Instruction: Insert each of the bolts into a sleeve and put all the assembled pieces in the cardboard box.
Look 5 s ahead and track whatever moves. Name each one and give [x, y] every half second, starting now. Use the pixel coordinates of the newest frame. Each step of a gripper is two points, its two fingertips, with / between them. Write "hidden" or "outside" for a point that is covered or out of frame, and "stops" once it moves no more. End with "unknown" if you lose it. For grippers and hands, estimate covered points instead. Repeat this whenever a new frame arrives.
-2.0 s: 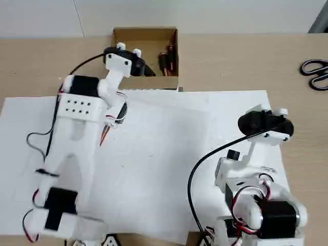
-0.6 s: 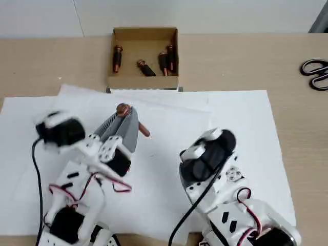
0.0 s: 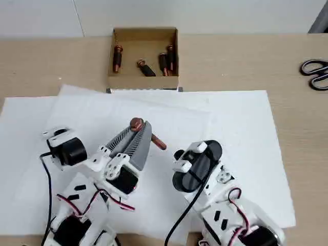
copper bolt: [150, 135] [155, 139] [157, 143] [158, 146] [156, 141] [159, 143] [163, 150] [168, 158] [175, 158] [181, 151] [186, 146]
black sleeve: [181, 156] [171, 159] [173, 157] [174, 155] [174, 157] [173, 155] [171, 156] [171, 158] [174, 157] [180, 150] [186, 145]
left gripper: [135, 125]/[147, 121] [141, 128]/[153, 125] [143, 132]/[155, 129] [144, 134]/[157, 131] [141, 129]/[154, 126] [146, 132]/[158, 130] [151, 140]/[163, 138] [157, 149]/[168, 151] [150, 151]/[161, 161] [127, 146]/[133, 147] [106, 145]/[112, 145]
right gripper: [177, 162]/[187, 154] [168, 165]/[178, 155] [169, 163]/[179, 153] [170, 161]/[180, 152] [169, 162]/[180, 153] [168, 161]/[179, 152] [167, 160]/[176, 149] [166, 158]/[175, 146] [169, 156]/[178, 145] [174, 149]/[185, 139] [179, 146]/[191, 137]

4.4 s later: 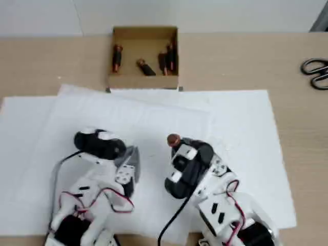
copper bolt: [179, 152] [185, 147] [191, 143] [194, 130] [189, 81] [170, 41] hidden hidden [155, 60] stops
black sleeve: [178, 151] [184, 146] [190, 142] [193, 130] [189, 82] [170, 40] hidden hidden [155, 60] stops
left gripper: [131, 147]/[137, 147] [110, 146]/[116, 146] [89, 144]/[95, 144] [81, 144]/[87, 143] stops
right gripper: [173, 150]/[183, 139] [178, 146]/[190, 137] [183, 143]/[196, 136] [186, 129]/[199, 126] [181, 83]/[195, 80] [162, 45]/[175, 42] [156, 51]/[169, 48] [150, 57]/[163, 54] [152, 56]/[165, 53] [156, 51]/[170, 48] [170, 47]/[187, 44]

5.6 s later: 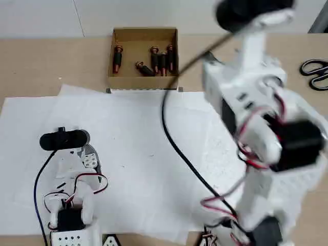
right gripper: [206, 52]/[228, 50] [239, 113]/[261, 113] [233, 150]/[254, 151] [226, 151]/[244, 152] [218, 148]/[235, 149] [217, 149]/[233, 149] [216, 149]/[233, 149] [219, 148]/[236, 148] stops

